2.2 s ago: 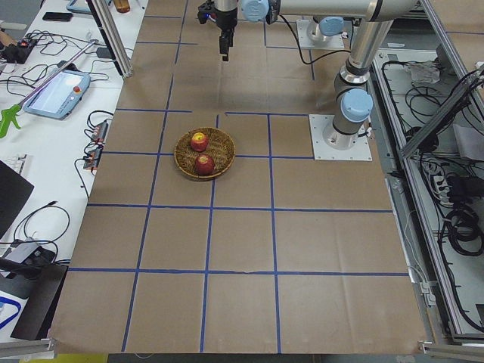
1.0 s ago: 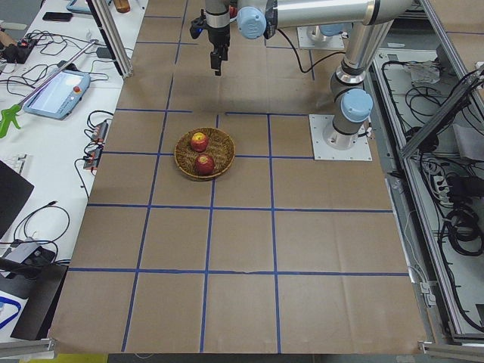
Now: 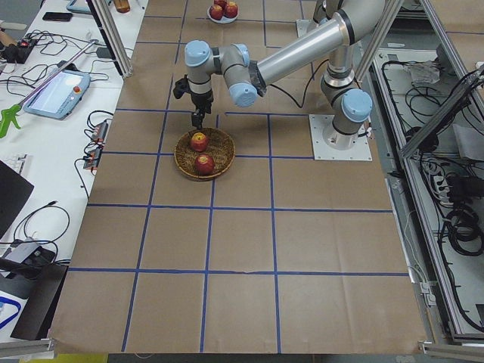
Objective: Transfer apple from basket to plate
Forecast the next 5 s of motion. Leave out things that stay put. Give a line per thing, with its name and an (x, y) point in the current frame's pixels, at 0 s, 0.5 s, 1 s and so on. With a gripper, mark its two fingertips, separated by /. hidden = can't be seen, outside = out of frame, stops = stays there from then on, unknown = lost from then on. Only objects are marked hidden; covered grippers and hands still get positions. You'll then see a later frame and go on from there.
red-yellow apple: (200, 141) (200, 141) (199, 129) (198, 115) (198, 100) (210, 79) (215, 73) stops
robot's left gripper: (201, 128)/(209, 113) (198, 143)/(207, 128) (200, 148)/(208, 134) (198, 140)/(202, 131) (199, 105)/(202, 97) (213, 81)/(215, 75) (218, 79)/(221, 73) (219, 77)/(223, 68) (217, 69)/(221, 57) (222, 64)/(226, 50) (231, 66)/(234, 51)

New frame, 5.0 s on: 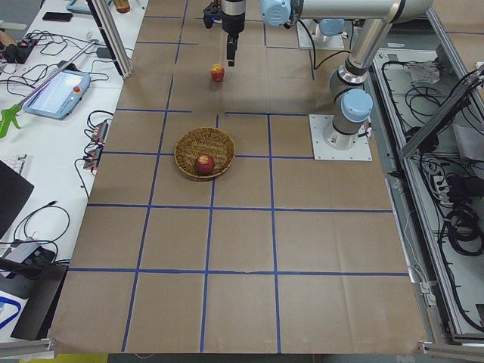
robot's right gripper: outside (225, 19)/(227, 9) (220, 52)/(222, 40) (216, 74)/(219, 62) (216, 80)/(219, 69) (214, 76)/(216, 70) (211, 44)/(213, 38) (214, 2)/outside outside outside (227, 3)/outside

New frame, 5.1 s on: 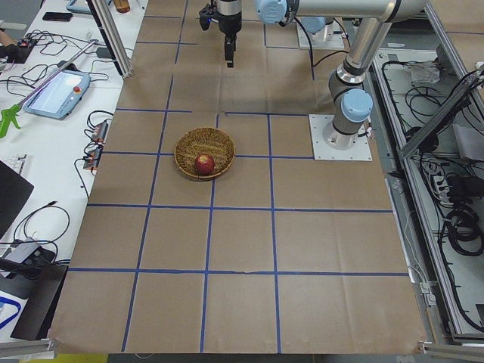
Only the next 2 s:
robot's right gripper: (226, 3)/outside outside outside outside outside

